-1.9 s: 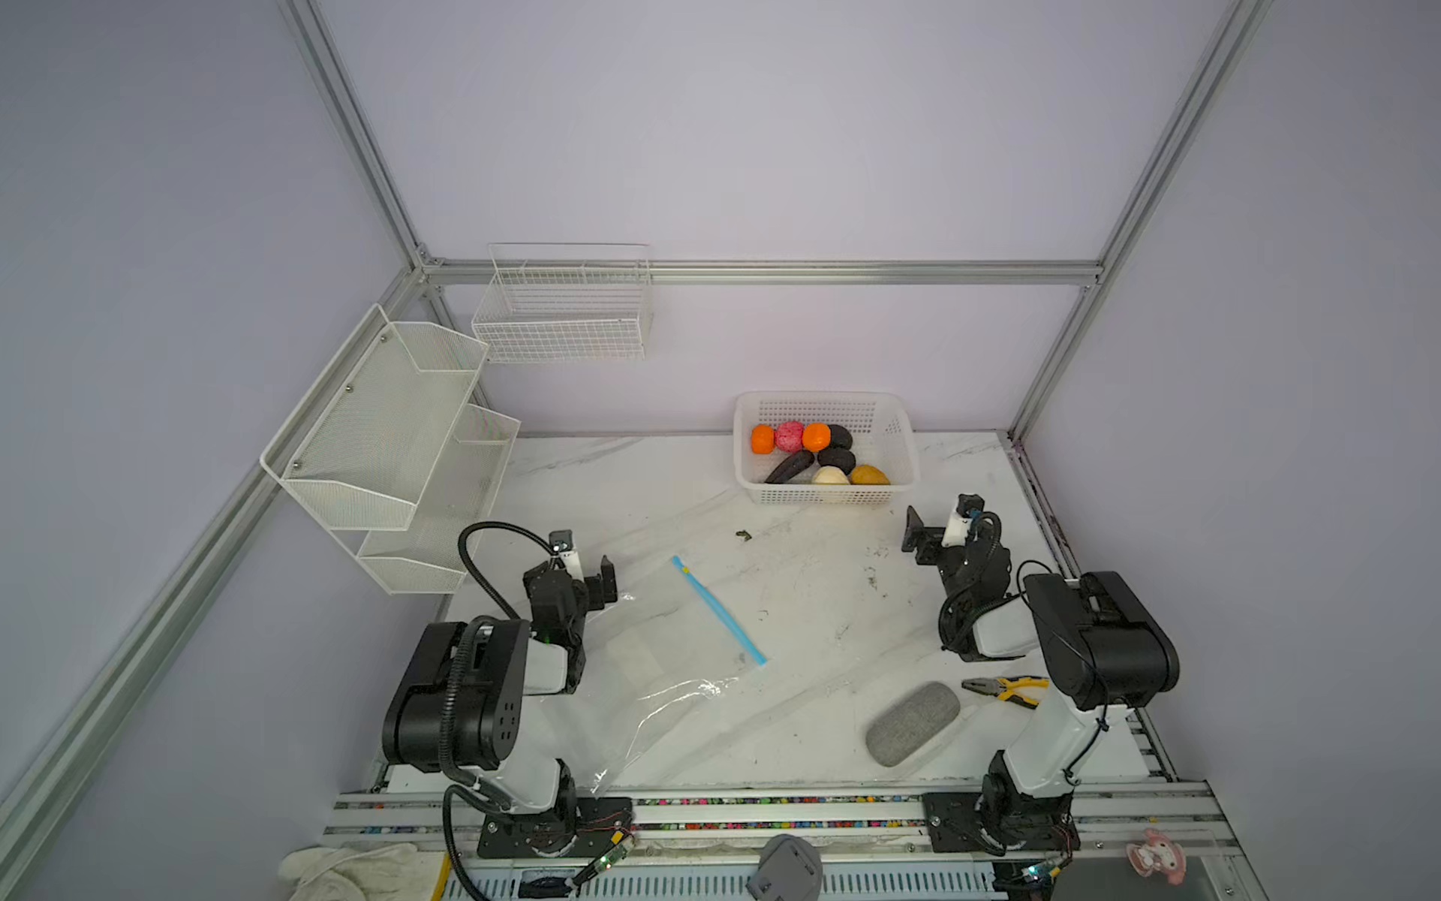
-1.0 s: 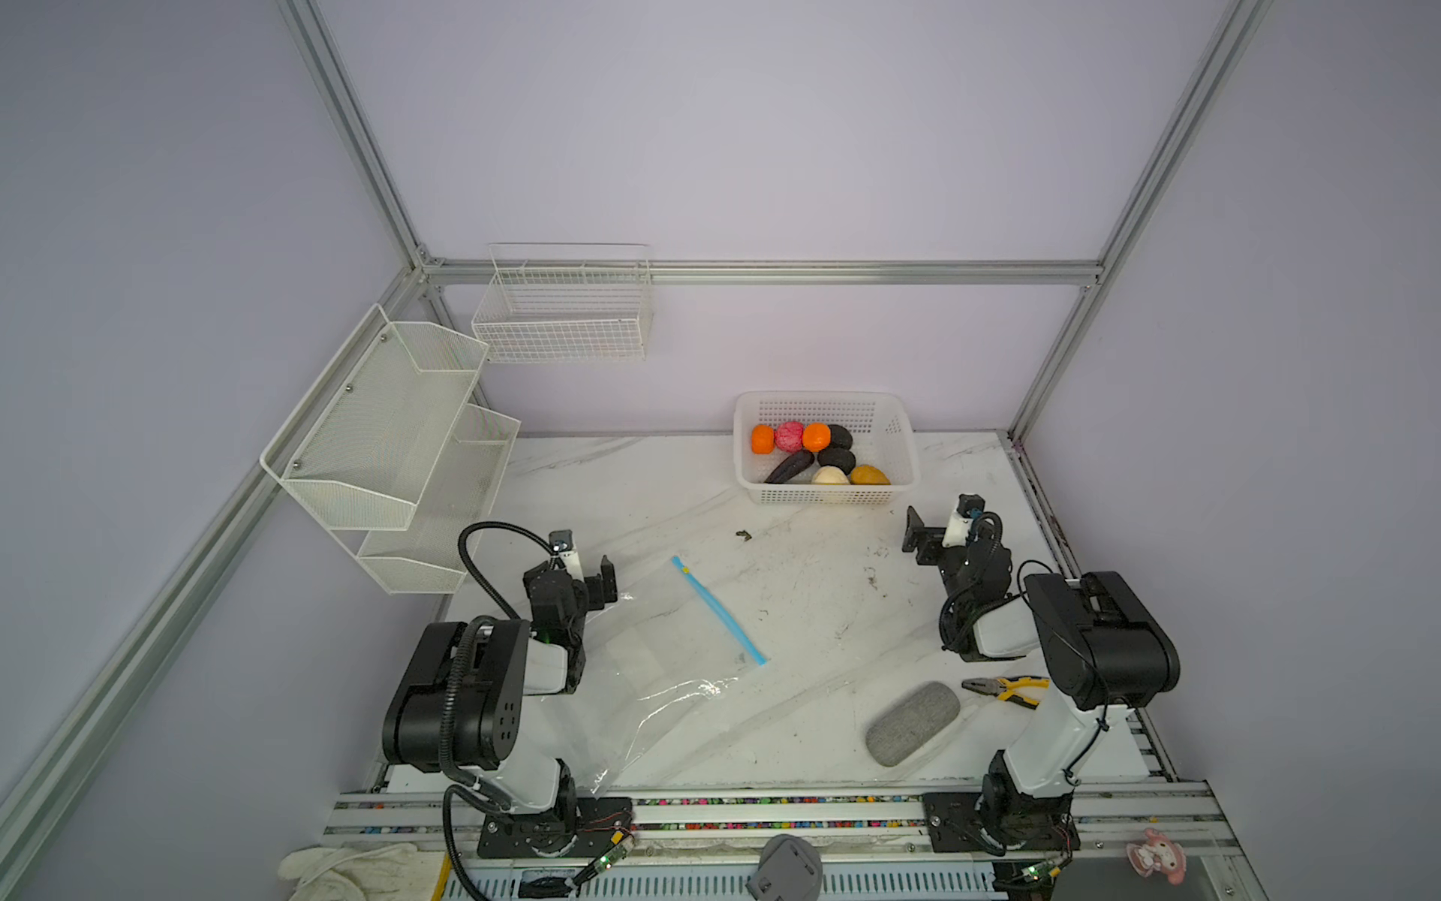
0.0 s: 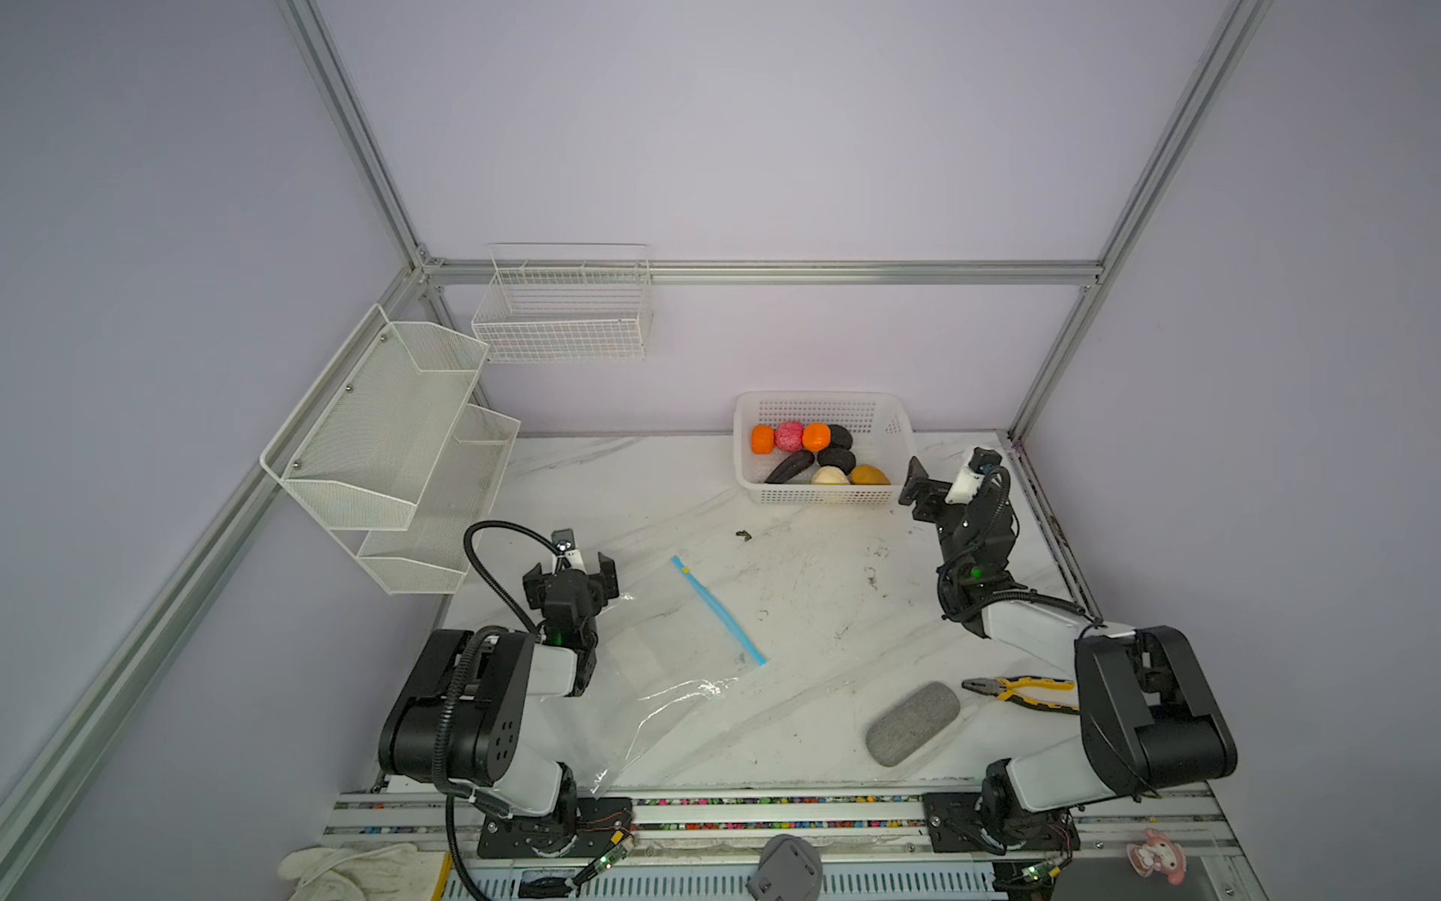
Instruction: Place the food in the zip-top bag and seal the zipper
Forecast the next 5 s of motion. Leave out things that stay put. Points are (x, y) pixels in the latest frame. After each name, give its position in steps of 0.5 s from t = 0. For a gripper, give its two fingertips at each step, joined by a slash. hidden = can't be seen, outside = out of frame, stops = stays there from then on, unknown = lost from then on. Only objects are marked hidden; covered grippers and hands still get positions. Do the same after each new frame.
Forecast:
clear zip-top bag with blue zipper: (642, 662) (642, 662) (642, 662) (642, 662) (642, 662) (642, 662) (631, 664) (629, 667) (628, 668) (630, 656) (630, 630)
robot's left gripper: (542, 564)/(598, 556) (540, 548)/(596, 540) (593, 593)/(638, 578) (615, 643)/(654, 620) (614, 651)/(655, 625) (615, 665)/(655, 637) (615, 669)/(655, 641) (615, 674)/(654, 646) (615, 674)/(654, 646) (615, 671)/(654, 643) (623, 620)/(662, 594)
robot's right gripper: (912, 460)/(966, 470) (870, 475)/(916, 486) (799, 524)/(841, 525) (745, 575)/(775, 568) (726, 620)/(747, 615) (724, 629)/(736, 627) (722, 626)/(729, 625) (720, 631)/(727, 632) (719, 635)/(723, 635) (727, 640)/(728, 640) (731, 615)/(732, 615)

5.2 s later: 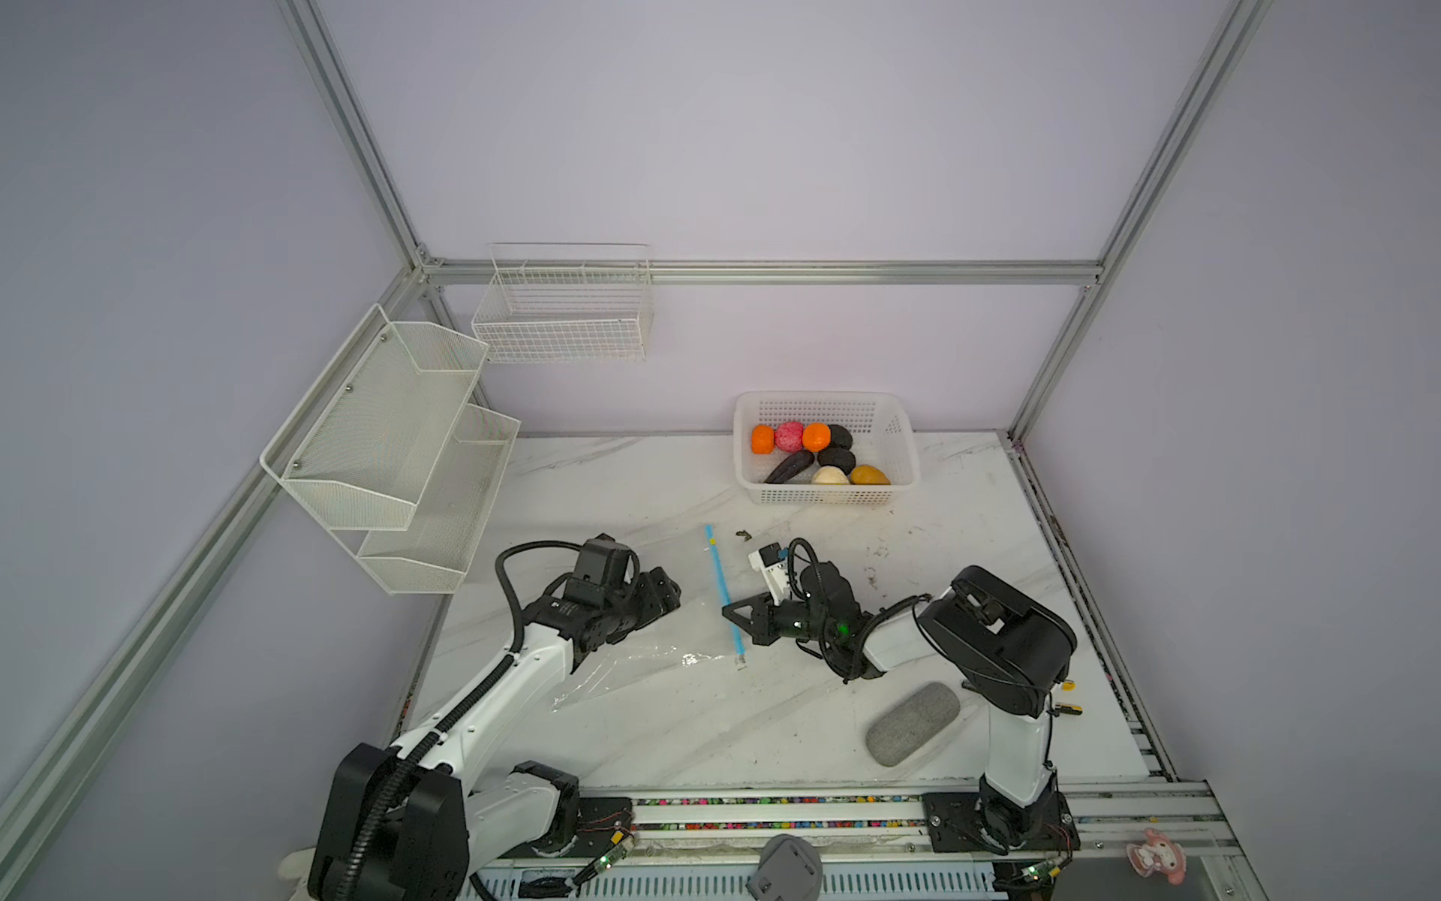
robot's left gripper: (641, 612)/(679, 590) (669, 599)/(707, 585) (668, 594)/(704, 582) (674, 599)/(710, 590) (677, 593)/(708, 589) (677, 589)/(706, 591) (682, 584)/(697, 585) (685, 587)/(691, 588) (686, 589)/(688, 589) (691, 583)/(692, 583) (690, 572)/(692, 572)
robot's right gripper: (724, 613)/(724, 612) (705, 619)/(707, 618) (711, 625)/(712, 624) (709, 619)/(710, 617) (704, 625)/(705, 623) (698, 621)/(699, 620) (695, 618)/(696, 616) (693, 618)/(695, 616) (692, 619)/(698, 612) (701, 611)/(714, 600) (717, 566)/(729, 561)

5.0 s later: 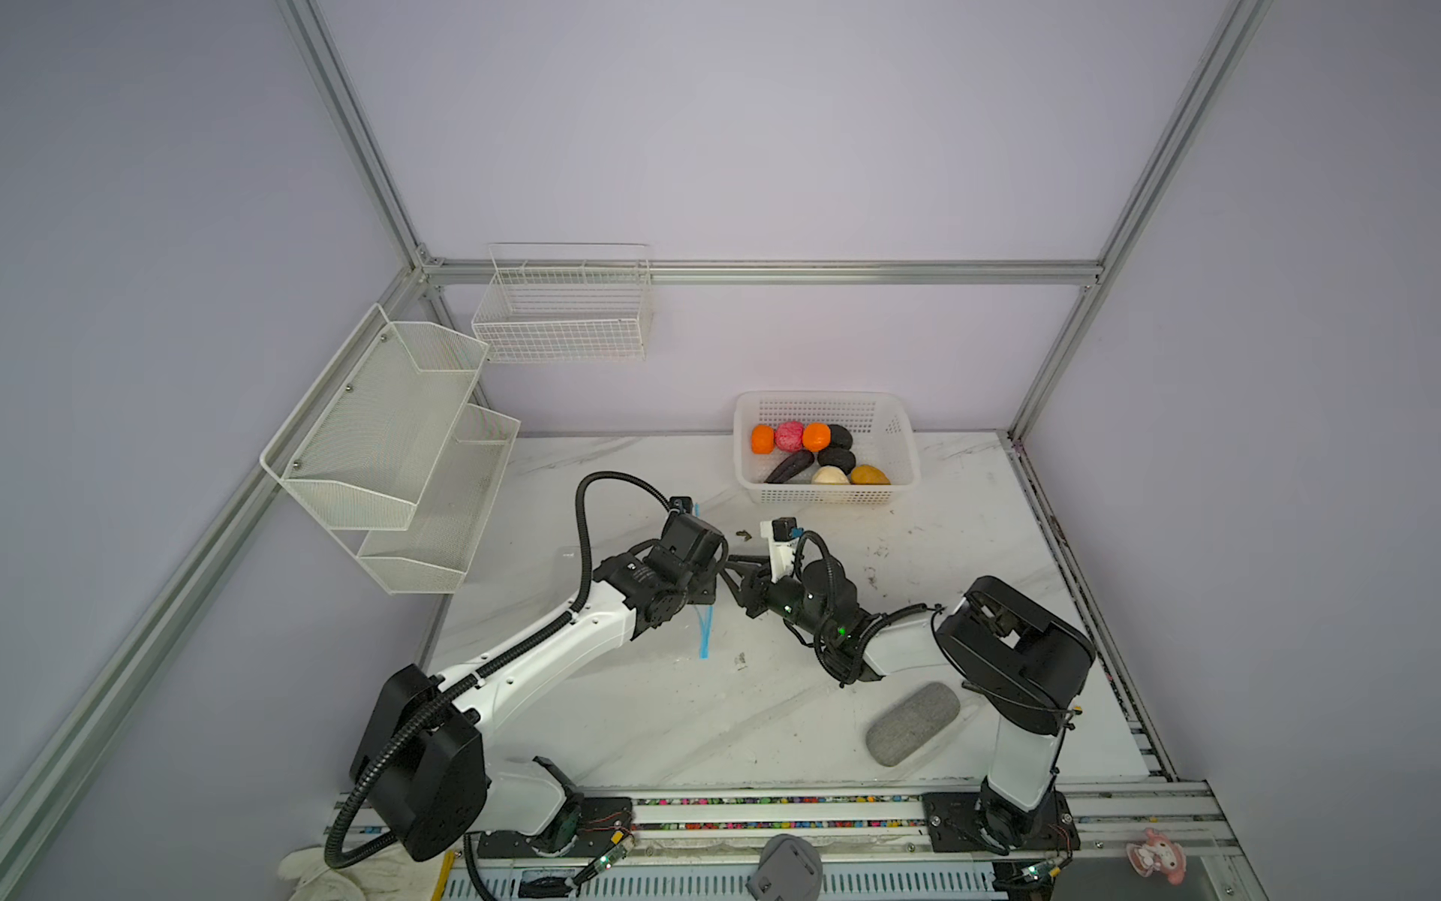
robot's left gripper: (690, 572)/(692, 572) (693, 572)/(694, 572) (693, 570)/(694, 570) (691, 570)/(692, 570) (677, 566)/(678, 566) (665, 562)/(666, 562) (658, 566)/(659, 566) (658, 568)/(660, 568) (682, 580)/(683, 580) stops
robot's right gripper: (717, 566)/(729, 561) (702, 551)/(710, 547) (701, 544)/(706, 542) (704, 545)/(705, 545) (706, 548)/(707, 548) (707, 549)/(708, 549) (709, 552)/(710, 552) (712, 555)/(713, 555) (707, 556)/(712, 555) (721, 555)/(735, 551) (790, 463)/(809, 462)

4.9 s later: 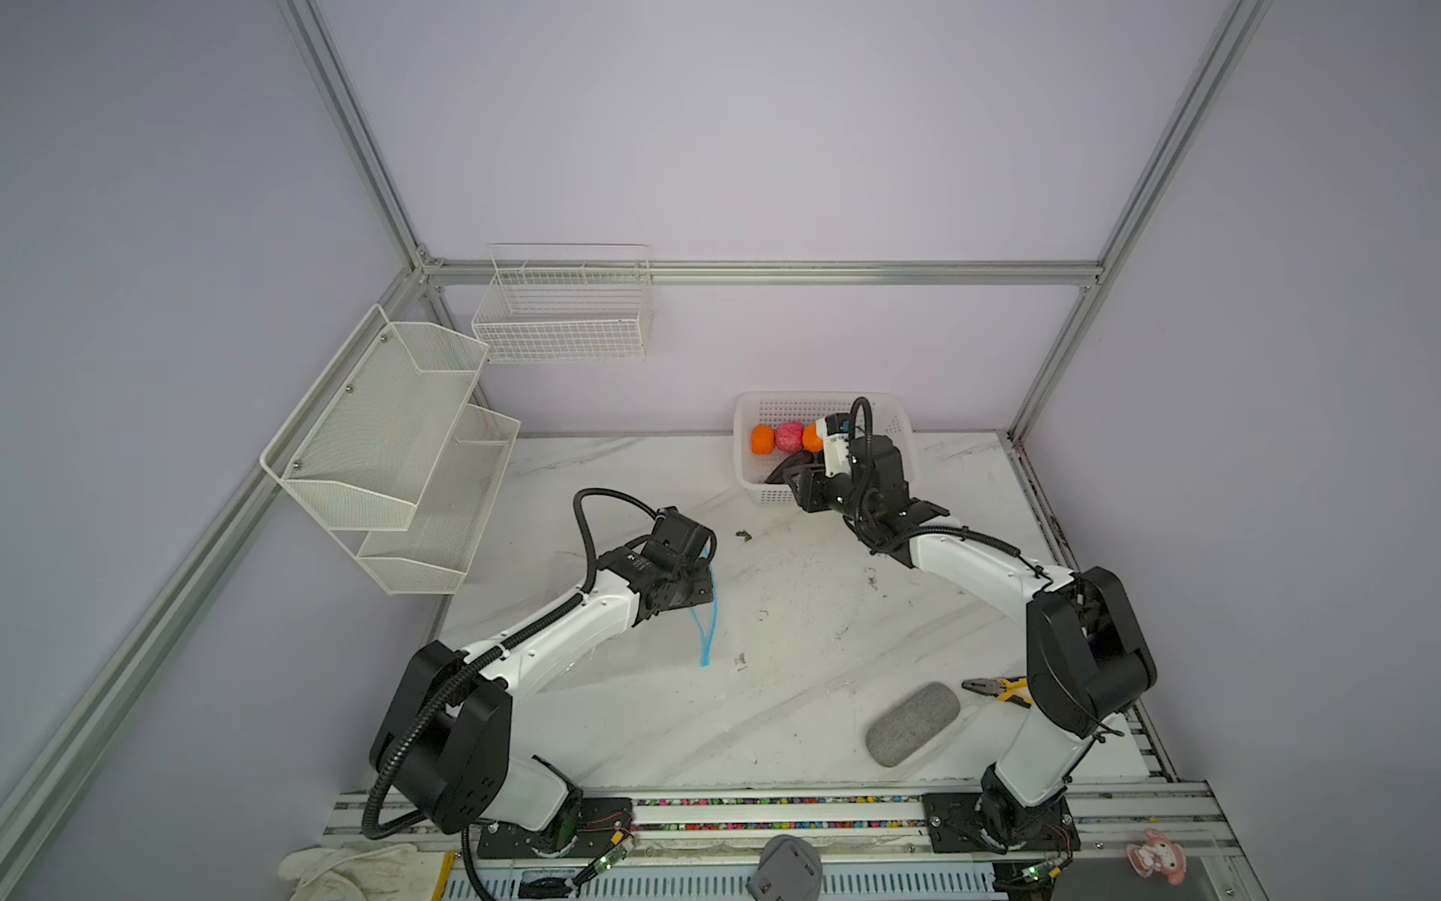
white plastic basket: (826, 448) (826, 448) (826, 448) (826, 448) (825, 451) (823, 457) (821, 463) (821, 466) (830, 474) stops
round orange fruit: (817, 437) (817, 437) (817, 437) (817, 437) (816, 440) (814, 446) (812, 451) (812, 455) (820, 465) stops
small orange pepper: (763, 439) (763, 439) (763, 439) (763, 439) (762, 442) (759, 452) (757, 461) (758, 465) (764, 472) stops
pink round fruit: (790, 435) (790, 435) (790, 435) (790, 435) (789, 438) (787, 446) (785, 454) (785, 457) (791, 465) stops
long dark eggplant: (790, 469) (790, 469) (790, 469) (790, 469) (789, 472) (789, 480) (790, 488) (792, 493) (797, 502) stops
dark avocado: (835, 437) hidden hidden hidden hidden hidden hidden (830, 453) (839, 463) stops
dark avocado: hidden hidden hidden (838, 460) hidden hidden hidden (837, 475) (843, 486) stops
cream round food: hidden hidden hidden (831, 480) (831, 483) (833, 489) (836, 494) (838, 498) (840, 510) stops
robot's left gripper: (691, 585)/(692, 585) (691, 572)/(691, 571) (693, 563)/(693, 563) (694, 564)/(695, 564) (695, 565)/(696, 565) (695, 565)/(696, 565) (696, 559)/(696, 559) (700, 561)/(701, 561) stops
robot's right gripper: (784, 473)/(803, 471) (821, 437)/(841, 437) (811, 437)/(831, 435) (808, 453)/(827, 451) (808, 478)/(826, 475) (816, 488)/(835, 485) (816, 499)/(837, 495) (860, 488)/(882, 487) (865, 510)/(887, 509) (856, 512)/(879, 511) (821, 464)/(843, 465)

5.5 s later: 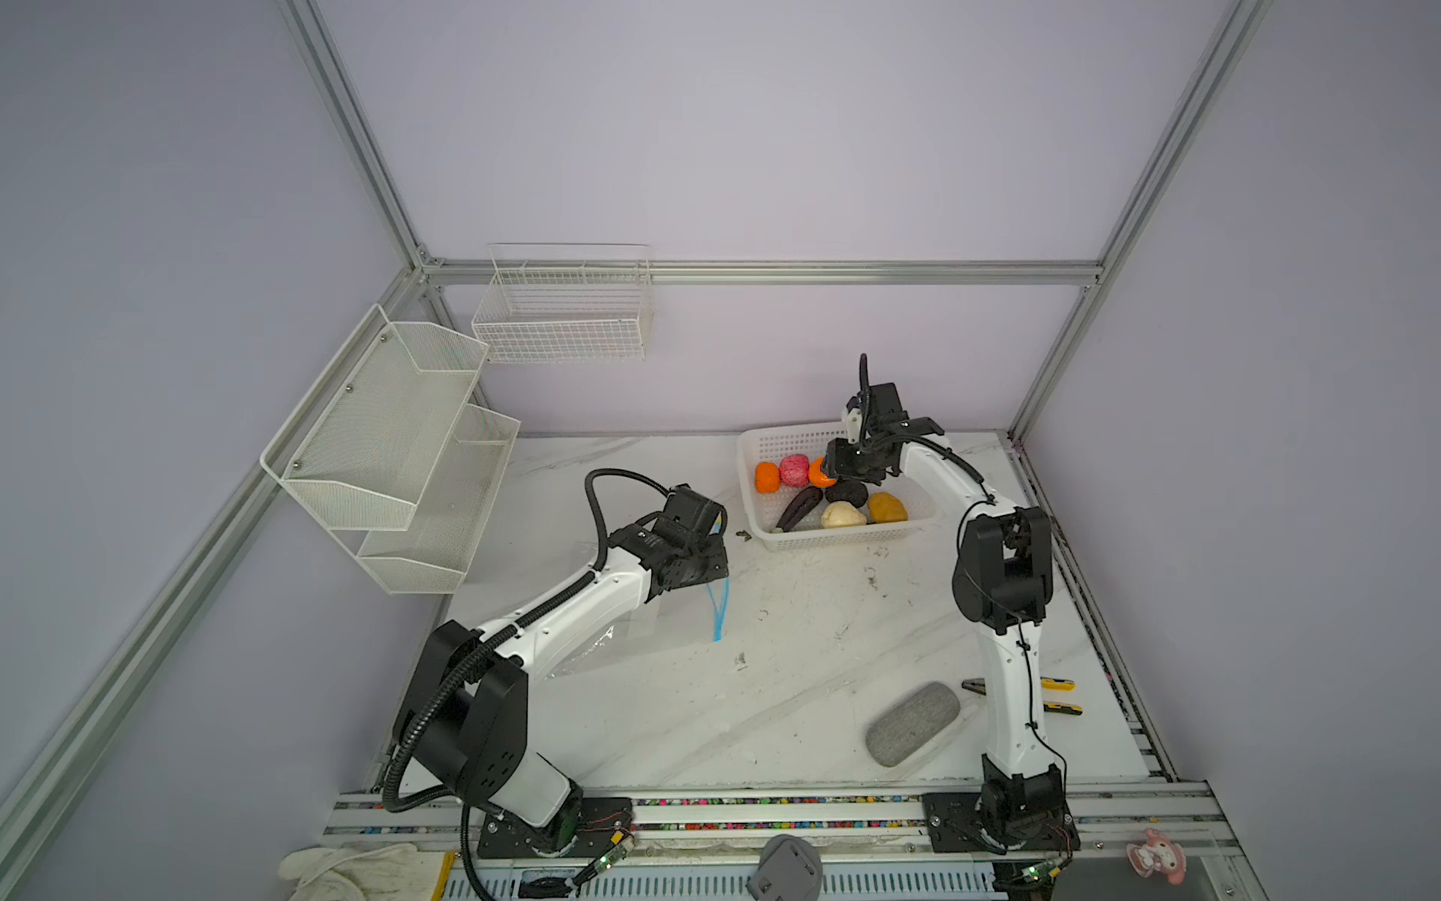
round orange fruit: (824, 471) (823, 471) (819, 473) (817, 474) (817, 477) (821, 478) (825, 479) (824, 482) (820, 486) (786, 529) (759, 532)
robot's right gripper: (821, 467)/(844, 470) (817, 463)/(843, 469) (811, 466)/(835, 473) (805, 464)/(830, 473) (803, 465)/(829, 475) (804, 468)/(832, 477) (808, 473)/(836, 479) (813, 469)/(839, 475) (816, 473)/(841, 476) (774, 528)/(791, 526) (752, 531)/(762, 530)

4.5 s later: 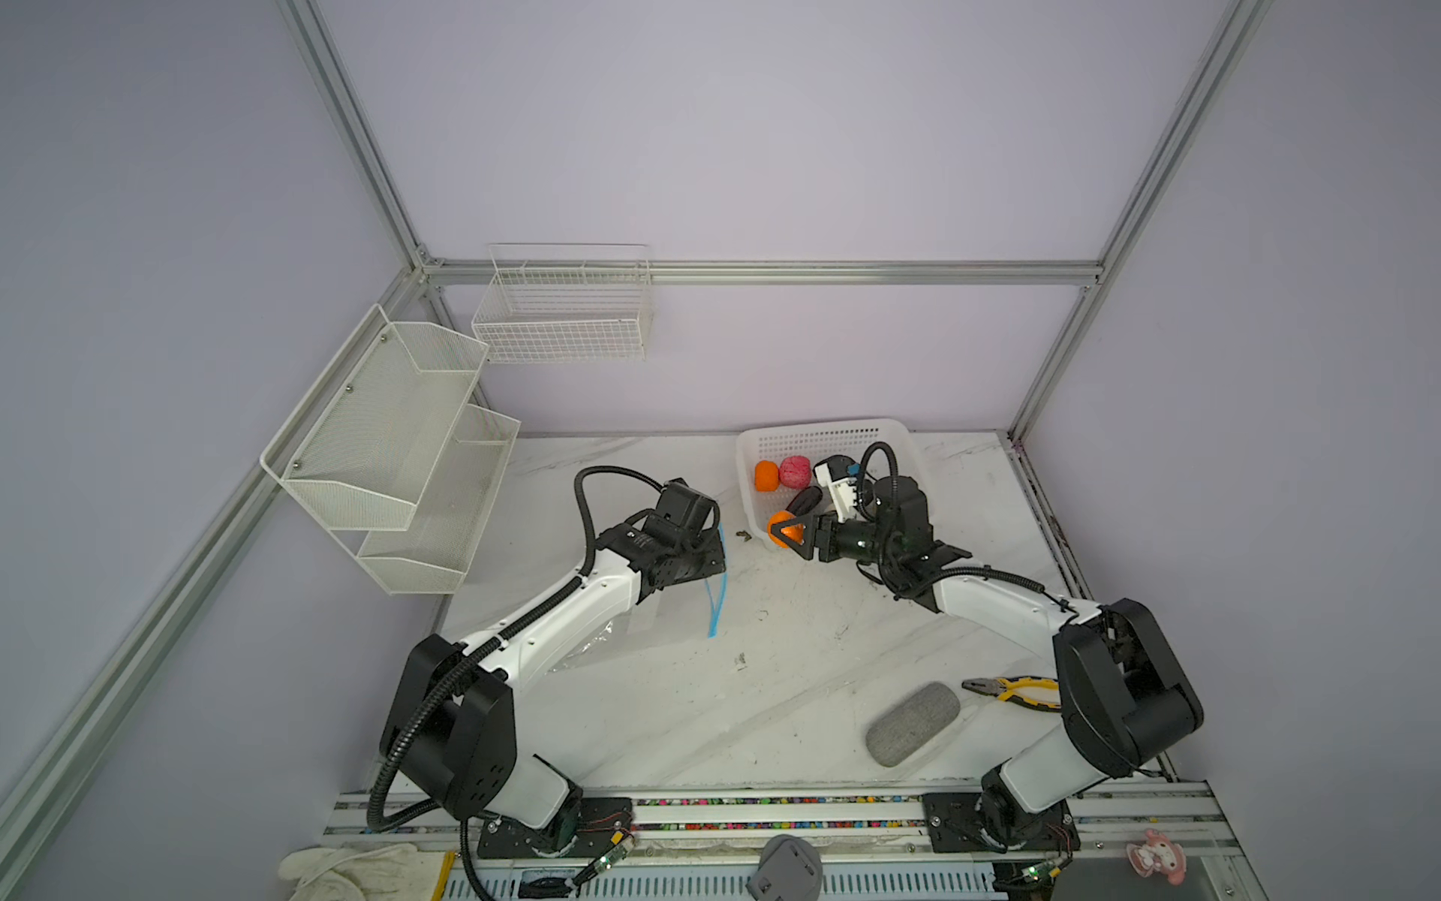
round orange fruit: (786, 529) (759, 532) (739, 538) (733, 543) (729, 549) (728, 555) stops
robot's right gripper: (774, 528)/(791, 526) (752, 531)/(762, 530) (731, 536)/(739, 537) (721, 542)/(729, 545) (718, 545)/(727, 548) (716, 553)/(728, 555) (707, 560)/(724, 559) stops

